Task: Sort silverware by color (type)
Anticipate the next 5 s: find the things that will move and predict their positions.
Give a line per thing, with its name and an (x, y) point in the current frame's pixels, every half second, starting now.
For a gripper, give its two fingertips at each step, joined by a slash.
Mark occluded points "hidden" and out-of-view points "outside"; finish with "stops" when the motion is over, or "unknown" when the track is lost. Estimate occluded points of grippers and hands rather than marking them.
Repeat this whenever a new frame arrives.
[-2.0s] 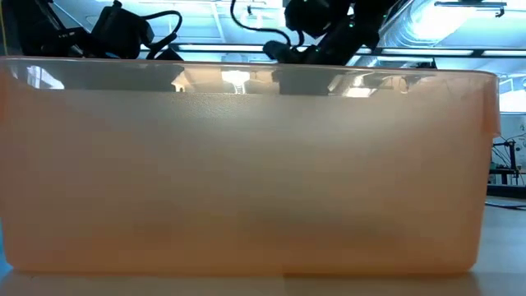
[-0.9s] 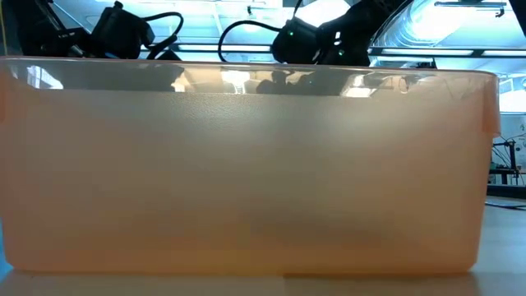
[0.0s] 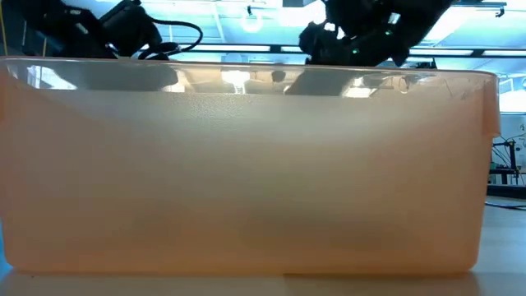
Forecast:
robot's left gripper: (178, 130)/(178, 130) (127, 152)/(119, 150) (110, 178)/(99, 179) (118, 166)/(118, 166) (196, 107)/(196, 107) (254, 113)/(254, 113) (266, 137)/(266, 137) (270, 137)/(269, 137) (266, 132)/(266, 132) (257, 110)/(257, 110) (223, 89)/(223, 89)
robot's right gripper: (279, 100)/(279, 100) (300, 73)/(300, 73) (301, 67)/(301, 67) (299, 63)/(299, 63) (299, 63)/(299, 63) (299, 63)/(299, 63) (299, 64)/(299, 64) (299, 64)/(299, 64) (302, 73)/(302, 73) (323, 111)/(323, 111) (380, 150)/(379, 151)

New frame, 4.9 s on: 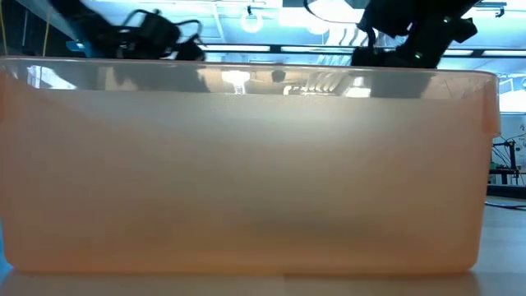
metal spoon with gray handle: hidden hidden hidden (485, 197) hidden (361, 55) (297, 102) (245, 140) hidden hidden hidden
robot's left gripper: (230, 94)/(230, 94) (208, 91)/(208, 91) (208, 91)/(208, 91) (208, 91)/(208, 91) (208, 93)/(208, 93) (208, 93)/(208, 93) (208, 93)/(208, 93) (208, 91)/(208, 91) (209, 87)/(209, 87) stops
robot's right gripper: (364, 142)/(364, 143) (422, 181)/(413, 178) (428, 208)/(422, 206) (418, 185)/(416, 185) (363, 94)/(362, 95) outside/(274, 2) (249, 74)/(249, 74) (264, 70)/(264, 70) (296, 45)/(296, 45) (292, 77)/(289, 85) (303, 50)/(296, 65)

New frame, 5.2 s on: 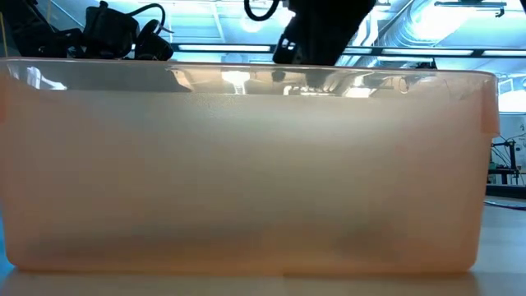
robot's left gripper: (209, 87)/(209, 86) (209, 87)/(209, 87) (208, 94)/(208, 93) (184, 133)/(188, 132) (163, 141)/(171, 141) (151, 154)/(157, 150) (113, 156)/(120, 150) (87, 164)/(96, 162) (90, 179)/(97, 179) (123, 172)/(123, 172) (184, 132)/(184, 132)
robot's right gripper: (323, 79)/(322, 80) (315, 95)/(315, 95) (346, 110)/(346, 110) (357, 142)/(357, 142) (336, 125)/(336, 125) stops

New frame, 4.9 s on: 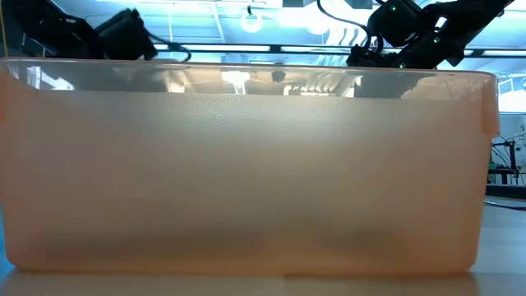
thin dark metal utensil: (503, 206) (503, 206) (503, 206) (503, 206) (503, 206) (503, 206) (503, 206) (503, 206) (497, 196) (493, 189) hidden
robot's left gripper: (167, 148)/(167, 148) (231, 71)/(231, 71) (274, 93)/(274, 93) (280, 126)/(281, 125) (281, 119)/(284, 113) (272, 105)/(272, 105) (232, 89)/(232, 89) (223, 94)/(223, 94) (219, 99)/(219, 99) (195, 109)/(195, 109) (194, 106)/(194, 106)
robot's right gripper: (336, 124)/(336, 124) (336, 125)/(336, 125) (335, 124)/(335, 124) (335, 123)/(335, 123) (337, 126)/(337, 126) (352, 139)/(352, 139) (421, 168)/(422, 168) (450, 194)/(458, 192) (446, 203)/(446, 203) (356, 148)/(356, 148) (280, 119)/(280, 119)

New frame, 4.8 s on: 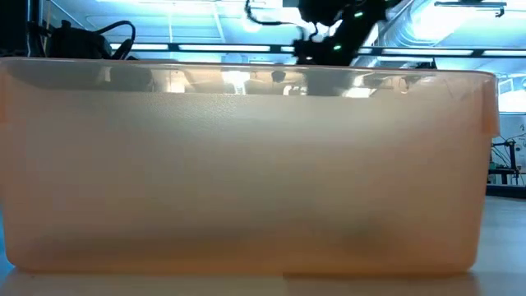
robot's right gripper: (304, 114)/(304, 114) (263, 135)/(263, 135) (262, 163)/(262, 163) (262, 161)/(262, 161) (261, 151)/(263, 150) (270, 125)/(270, 125) (304, 108)/(304, 108) (385, 115)/(385, 115) (459, 122)/(459, 122) outside outside

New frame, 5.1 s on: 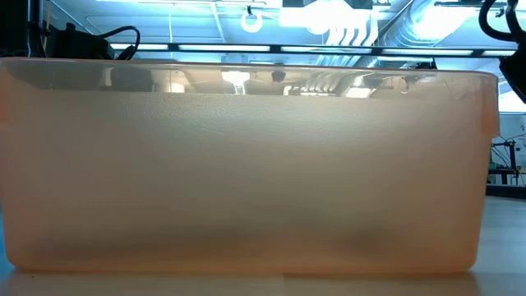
silver utensil with gray handle: hidden hidden hidden (505, 209) (506, 210) (504, 213) (500, 211) (488, 211) hidden hidden hidden
robot's right gripper: outside outside outside outside (520, 196)/outside (496, 211)/(518, 218) (477, 181)/(497, 189) (474, 200)/(495, 204) (451, 200)/(460, 200) (428, 161)/(423, 159) (428, 174)/(408, 171)

